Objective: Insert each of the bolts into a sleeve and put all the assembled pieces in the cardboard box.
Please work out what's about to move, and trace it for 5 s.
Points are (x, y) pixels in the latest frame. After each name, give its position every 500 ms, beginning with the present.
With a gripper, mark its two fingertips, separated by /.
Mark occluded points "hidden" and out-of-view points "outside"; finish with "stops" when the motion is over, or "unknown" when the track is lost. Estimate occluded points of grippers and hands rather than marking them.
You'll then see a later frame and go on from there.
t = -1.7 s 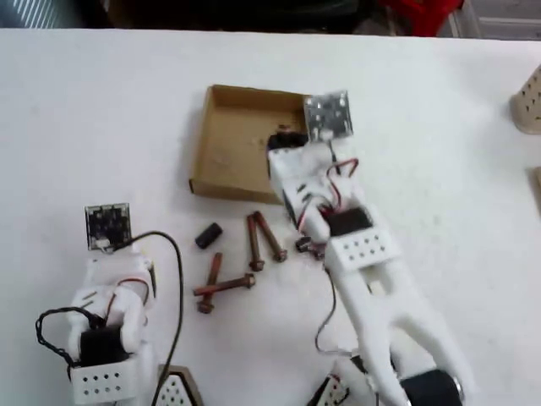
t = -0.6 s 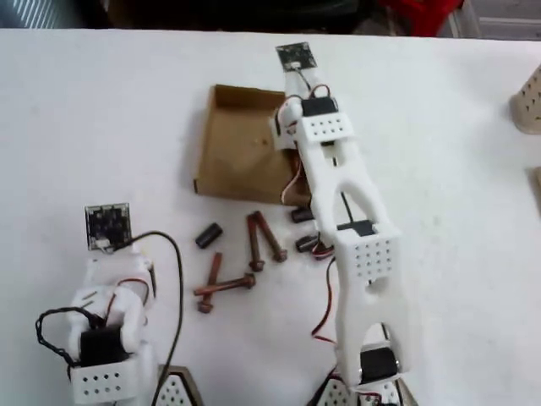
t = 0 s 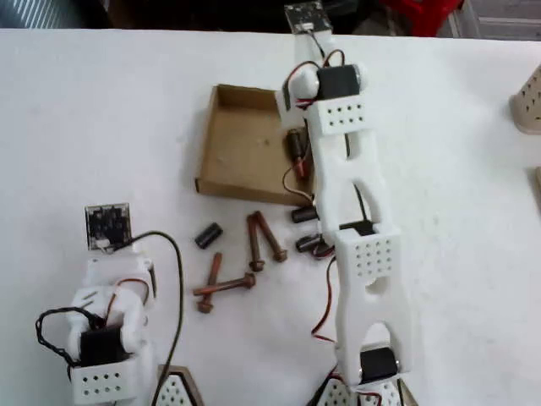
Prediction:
black sleeve: (327, 250) (327, 250) (327, 250) (327, 250) (327, 250) (327, 250) hidden hidden hidden (362, 261) (369, 257)
right gripper: (287, 132)/(314, 128) (304, 142)/(329, 139) (318, 175)/(337, 169) (321, 209)/(335, 196) (318, 232)/(329, 213) (316, 255)/(322, 230) (320, 259)/(321, 236) (325, 260)/(323, 241) (336, 259)/(339, 246) (355, 261)/(370, 256) (362, 258)/(377, 254)

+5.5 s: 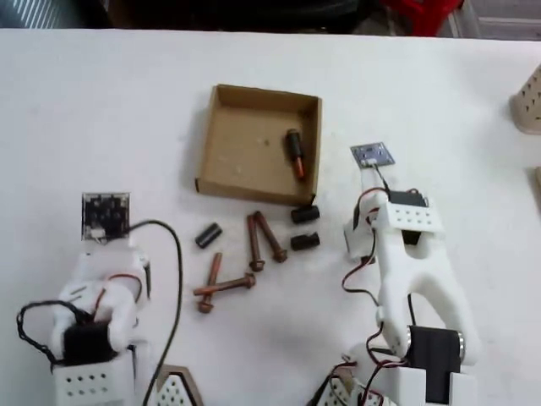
left gripper: (122, 272)/(129, 272) (158, 263)/(166, 271) (194, 254)/(203, 269) (223, 262)/(234, 285) (231, 269)/(239, 294) (230, 270)/(238, 293) (230, 272)/(239, 295) (232, 274)/(243, 293) (234, 276)/(242, 290) (235, 272)/(240, 284) (224, 254)/(231, 264)
right gripper: (362, 258)/(377, 254) (371, 255)/(387, 253) (380, 253)/(396, 251) (388, 253)/(404, 252) stops

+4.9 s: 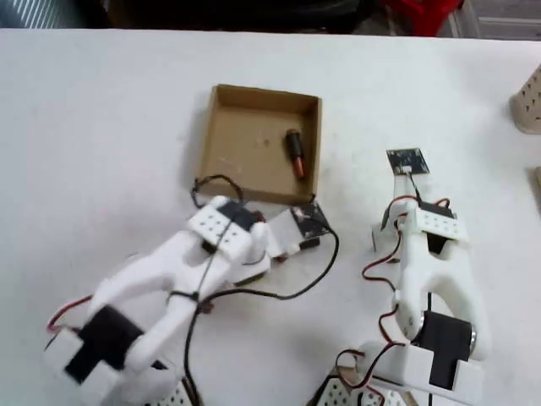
black sleeve: hidden hidden hidden hidden hidden (350, 180) (326, 154) (295, 139) (274, 171) (255, 214) (235, 230)
left gripper: (231, 259)/(237, 270) (199, 236)/(208, 243) (165, 216)/(177, 219) (126, 201)/(139, 200) (127, 200)/(139, 198) (127, 200)/(139, 198) (127, 200)/(139, 198) (127, 200)/(139, 198) (127, 200)/(139, 198) (127, 200)/(139, 198) (142, 195)/(155, 195)
right gripper: (385, 256)/(402, 255) (385, 256)/(402, 255) (385, 256)/(401, 255) (382, 255)/(398, 255) (374, 229)/(390, 228) (347, 188)/(364, 185) (318, 153)/(335, 149) (285, 137)/(305, 133) (263, 171)/(283, 164) (245, 216)/(264, 207) (225, 233)/(243, 222)

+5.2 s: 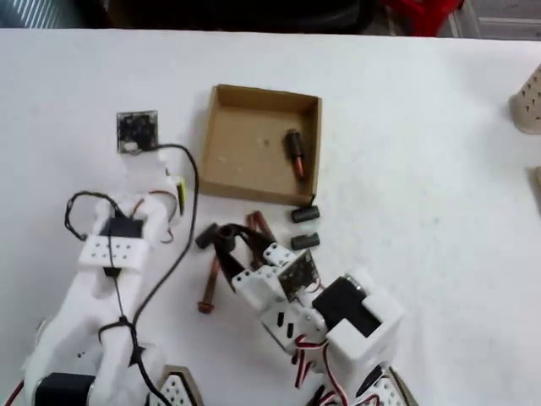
rusty bolt: hidden (162, 175) (171, 171) (182, 177) (189, 185) (197, 192) (206, 197) (211, 201) (213, 204) (215, 207) (217, 209)
left gripper: (148, 194)/(161, 194) (156, 165)/(171, 160) (165, 163)/(180, 159) (175, 170)/(190, 168) (181, 178)/(197, 177) (189, 186)/(204, 186) (198, 190)/(213, 192) (202, 194)/(218, 194) (204, 197)/(220, 197) (207, 200)/(223, 199) (209, 202)/(225, 202)

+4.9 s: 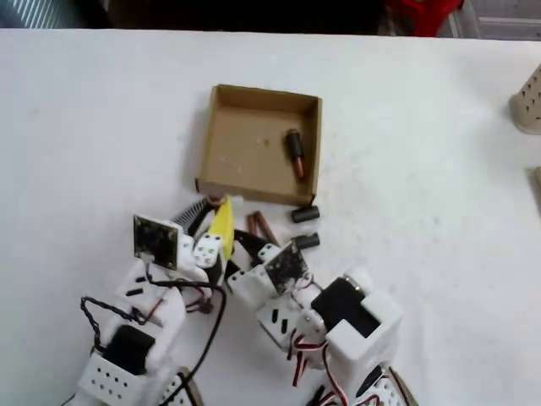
rusty bolt: (217, 209) (218, 213) (221, 223) (227, 232) (234, 234) (235, 234) (235, 234) (236, 234) (252, 218) (268, 203) (282, 189)
black sleeve: hidden hidden hidden hidden (235, 239) (235, 239) (234, 239) (235, 239) (251, 220) (267, 203) (282, 188)
left gripper: (209, 202)/(225, 201) (209, 207)/(226, 206) (212, 218)/(229, 218) (215, 228)/(241, 232) (217, 228)/(266, 243) (173, 212)/(201, 219) (130, 209)/(137, 208) (132, 254)/(140, 254) (135, 268)/(143, 268) stops
right gripper: (216, 243)/(233, 233) (217, 246)/(234, 236) (219, 245)/(237, 235) (222, 243)/(241, 233) (225, 239)/(244, 229) (225, 238)/(245, 228) (225, 238)/(244, 228) (226, 238)/(246, 228) (241, 220)/(262, 212) (257, 204)/(277, 198) (272, 190)/(291, 186)

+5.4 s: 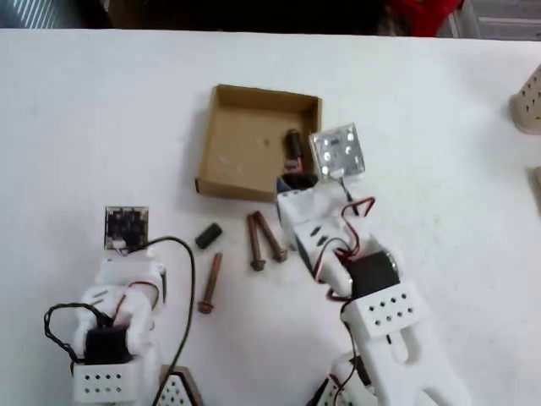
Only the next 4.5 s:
rusty bolt: (293, 178) (287, 152) (284, 149) (281, 153) stops
black sleeve: (293, 176) hidden hidden hidden hidden hidden (281, 145) stops
right gripper: (284, 178)/(303, 176) (278, 147)/(295, 144) (274, 143)/(291, 139) (272, 146)/(289, 142) (282, 144)/(300, 140) (294, 141)/(315, 138) (307, 139)/(330, 135) (308, 178)/(324, 168) (309, 218)/(317, 201) (310, 257)/(310, 233)

